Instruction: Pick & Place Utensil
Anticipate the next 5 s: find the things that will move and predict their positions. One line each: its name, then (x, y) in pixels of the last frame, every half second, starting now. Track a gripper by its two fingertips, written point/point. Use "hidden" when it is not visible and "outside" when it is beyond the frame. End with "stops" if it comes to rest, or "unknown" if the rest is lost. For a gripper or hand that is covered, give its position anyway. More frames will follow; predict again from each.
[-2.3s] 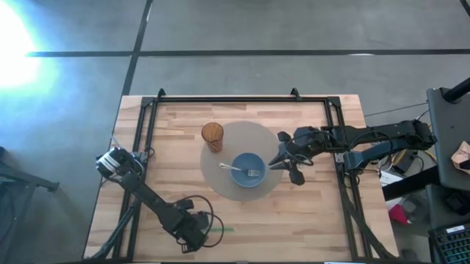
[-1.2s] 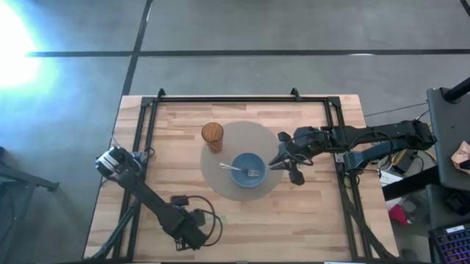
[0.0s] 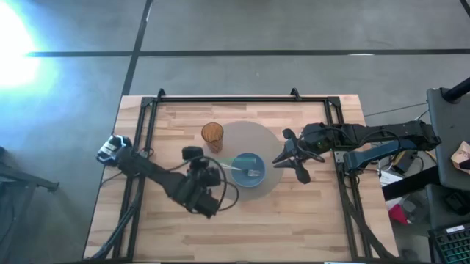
green straw: (227, 163) (220, 141) (214, 120) (212, 118) (211, 119) (209, 117) (220, 120) (221, 120) (223, 120) (220, 121) (214, 121)
robot's left gripper: (207, 160)/(207, 160) (197, 125)/(197, 125) (203, 125)/(203, 125) (215, 122)/(215, 122) (212, 129)/(212, 129) (209, 126)/(209, 126) (217, 130)/(217, 130) (220, 130)/(220, 130) stops

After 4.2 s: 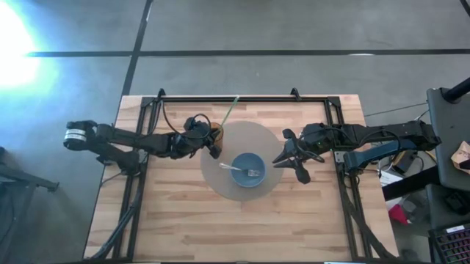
green straw: (224, 120) (218, 121) (211, 122) stops
robot's left gripper: (218, 129)/(220, 131) (218, 128)/(220, 131) (217, 127)/(219, 130) (217, 137)/(218, 140) (219, 161)/(220, 165) (220, 167)/(220, 172) (222, 166)/(221, 170) stops
robot's right gripper: (274, 167)/(273, 164) (274, 167)/(273, 164) (277, 167)/(276, 164) (286, 161)/(286, 159) (293, 151)/(294, 150) (296, 148)/(299, 147) (297, 150)/(303, 148) (301, 155)/(307, 153) (300, 155)/(306, 154) (297, 154)/(303, 154) (296, 152)/(301, 152)

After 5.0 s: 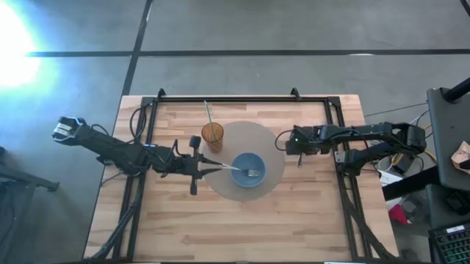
metal spoon: (303, 150) (303, 150) (305, 148) (306, 149) (300, 154) (291, 157) (284, 158) (279, 162) (274, 168) (269, 172) (263, 171)
robot's left gripper: (222, 164)/(221, 168) (222, 164)/(221, 168) (222, 165)/(221, 168) (222, 165)/(221, 168) (222, 165)/(222, 168) (227, 169)/(227, 171) (231, 169)/(231, 171) (234, 171)/(235, 173) (239, 173)/(239, 175) (238, 168)/(240, 174) (238, 167)/(240, 173)
robot's right gripper: (296, 152)/(301, 152) (300, 150)/(302, 150) (304, 148)/(304, 148) (304, 148)/(304, 148) (300, 154)/(300, 154) (288, 156)/(288, 156) (281, 156)/(281, 156) (280, 163)/(280, 163) (277, 170)/(277, 169) (272, 173)/(272, 173) (263, 172)/(263, 172)

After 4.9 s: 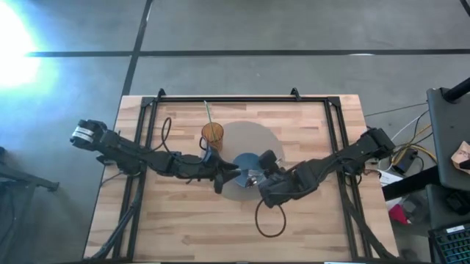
metal spoon: (264, 172) (259, 171) (255, 169) (256, 164) stops
robot's left gripper: (238, 167)/(240, 173) (239, 168)/(241, 174) (244, 172)/(247, 178) (243, 177)/(245, 180) (242, 176)/(242, 176) (242, 177)/(242, 177) (243, 173)/(243, 173) (243, 169)/(243, 169) stops
robot's right gripper: (265, 172)/(265, 172) (258, 171)/(258, 171) (255, 168)/(255, 168) (255, 166)/(255, 165) (255, 166)/(255, 166) (257, 168)/(253, 164) (260, 167)/(256, 161) (276, 158)/(274, 149) (292, 157)/(292, 147) (292, 164)/(293, 155) (282, 177)/(282, 169)

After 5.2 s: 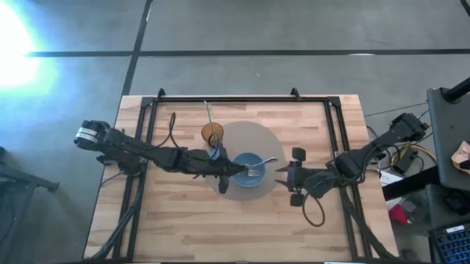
metal spoon: (258, 165) (253, 161) (253, 162) (253, 162) (253, 162) (254, 161) (255, 160) (259, 157) (265, 151) (270, 146) (271, 146)
robot's left gripper: (244, 168)/(244, 168) (244, 166)/(244, 166) (245, 165)/(245, 165) (245, 165)/(245, 165) (245, 165)/(245, 165) (245, 164)/(245, 165) (244, 162)/(245, 166) (244, 160)/(245, 168) stops
robot's right gripper: (276, 180)/(276, 172) (268, 171)/(270, 163) (265, 162)/(268, 154) (265, 162)/(267, 153) (265, 158)/(266, 155) (266, 157)/(266, 157) (266, 157)/(266, 157) (271, 154)/(271, 154) (281, 147)/(281, 147) (288, 136)/(288, 136) (280, 135)/(280, 135)

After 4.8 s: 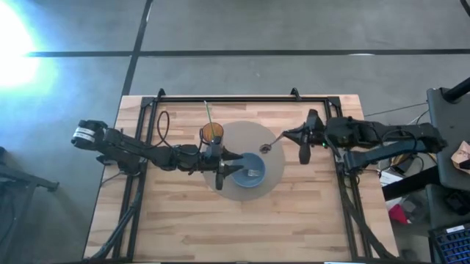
metal spoon: (274, 142) (267, 151) (261, 160) (257, 166) stops
robot's right gripper: (283, 134)/(283, 134) (275, 139)/(275, 139) (271, 146)/(271, 146) (266, 151)/(266, 151) (261, 153)/(261, 153) (261, 153)/(261, 153) (262, 149)/(262, 149) (264, 152)/(265, 151) (264, 151)/(265, 150) stops

